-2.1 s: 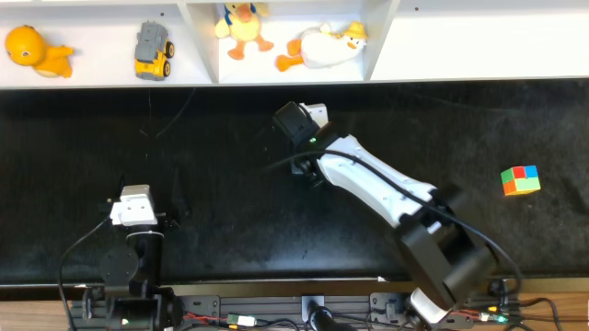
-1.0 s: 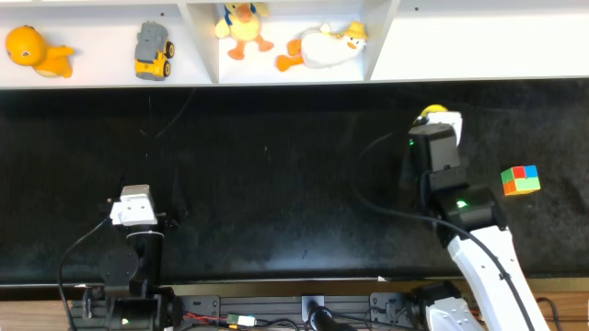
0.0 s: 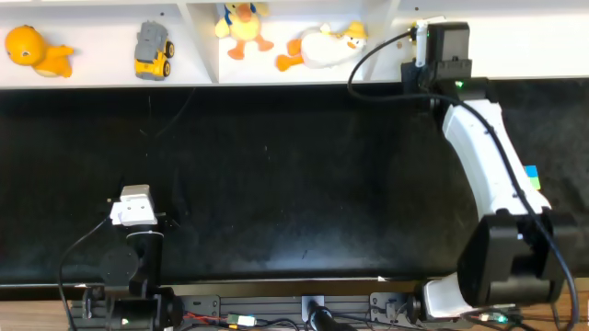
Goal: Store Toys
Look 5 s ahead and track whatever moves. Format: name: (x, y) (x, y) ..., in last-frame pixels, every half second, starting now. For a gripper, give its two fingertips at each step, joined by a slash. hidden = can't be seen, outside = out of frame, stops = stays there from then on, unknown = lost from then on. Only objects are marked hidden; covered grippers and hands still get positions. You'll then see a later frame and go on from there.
robot's right gripper: (420, 69)/(425, 68) (414, 63)/(418, 62) (410, 63)/(427, 60) (403, 78)/(439, 72) (406, 155)/(455, 148) (406, 168)/(455, 161) (403, 167)/(451, 160) (443, 197)/(492, 198) (492, 204)/(545, 201) (523, 209)/(576, 208) (521, 197)/(570, 194)

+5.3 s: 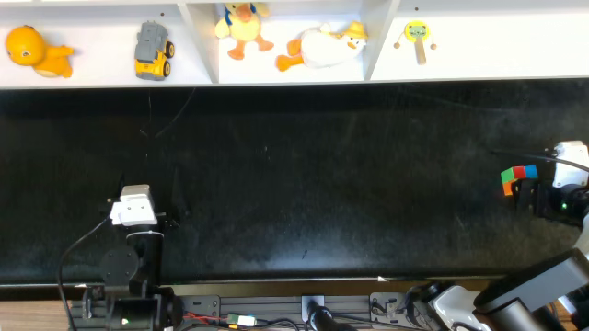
multicolored puzzle cube: (520, 180) (520, 180) (520, 180) (520, 180) (514, 172) (529, 151) (549, 112) (542, 76) (527, 57) (520, 51) (516, 50)
robot's right gripper: (513, 187)/(560, 183) (502, 181)/(546, 179) (499, 184)/(539, 183) (509, 183)/(535, 183) (503, 175)/(524, 174) (513, 160)/(536, 159) (538, 114)/(564, 110) (526, 79)/(552, 75) (516, 62)/(540, 58) (511, 53)/(535, 48) (508, 53)/(532, 48)

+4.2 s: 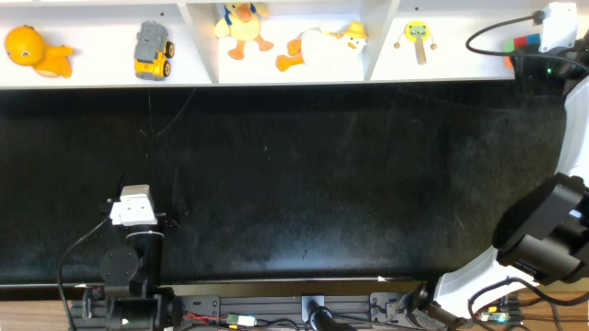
multicolored puzzle cube: (523, 52) (519, 51) (514, 50) stops
robot's right gripper: (513, 55)/(538, 51) (508, 54)/(532, 50) (503, 51)/(536, 45) (497, 48)/(545, 40) (484, 71)/(536, 61) (425, 99)/(477, 85) (384, 134)/(433, 127) (405, 156)/(454, 158) (406, 164)/(454, 164) (409, 164)/(459, 164) (409, 164)/(459, 164)

